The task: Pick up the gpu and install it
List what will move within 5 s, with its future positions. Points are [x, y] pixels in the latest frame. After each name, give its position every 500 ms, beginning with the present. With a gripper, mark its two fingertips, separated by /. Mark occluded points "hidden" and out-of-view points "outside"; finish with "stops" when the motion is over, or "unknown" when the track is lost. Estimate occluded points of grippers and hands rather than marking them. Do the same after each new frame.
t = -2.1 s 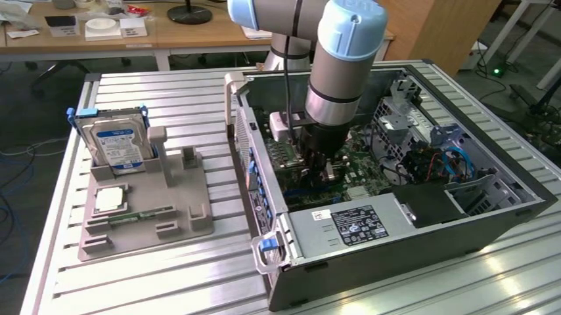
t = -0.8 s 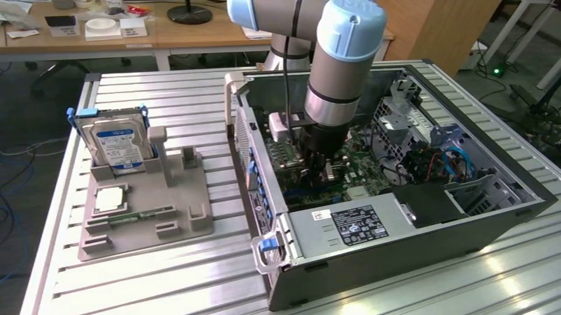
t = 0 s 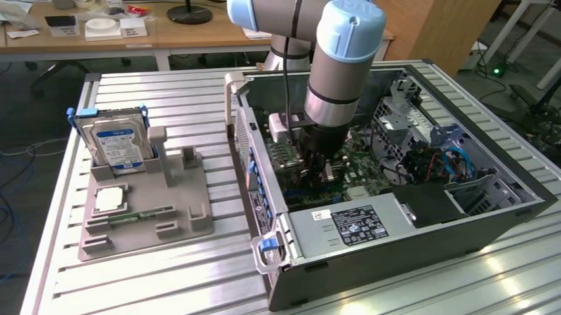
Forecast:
gripper: [307, 182]/[310, 190] [307, 183]/[310, 191] [306, 184]/[309, 192] [306, 184]/[309, 192] [306, 183]/[310, 193] [308, 179]/[312, 189] [309, 173]/[314, 183] [312, 167]/[316, 177] [314, 161]/[318, 171] [314, 162]/[318, 170] [316, 166]/[316, 166]

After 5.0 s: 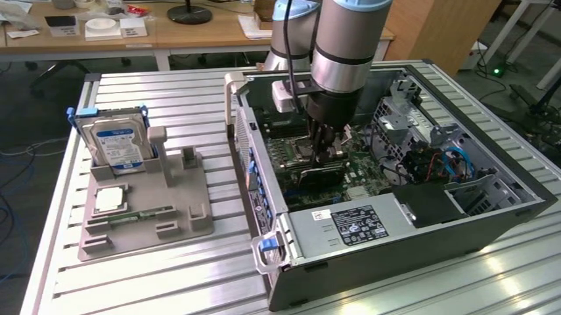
gripper: [316, 166]/[316, 166] [316, 166]/[316, 166] [316, 166]/[316, 166] [316, 166]/[316, 166] [313, 166]/[313, 166] [311, 167]/[311, 167] [303, 169]/[303, 169] [295, 170]/[295, 170] [287, 170]/[287, 170] [280, 168]/[280, 168] [275, 166]/[275, 166]

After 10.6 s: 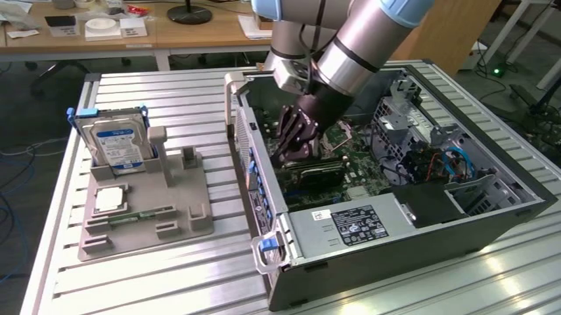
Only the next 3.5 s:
gripper: [274, 166]/[274, 166] [279, 166]/[279, 166] [285, 167]/[285, 167] stops

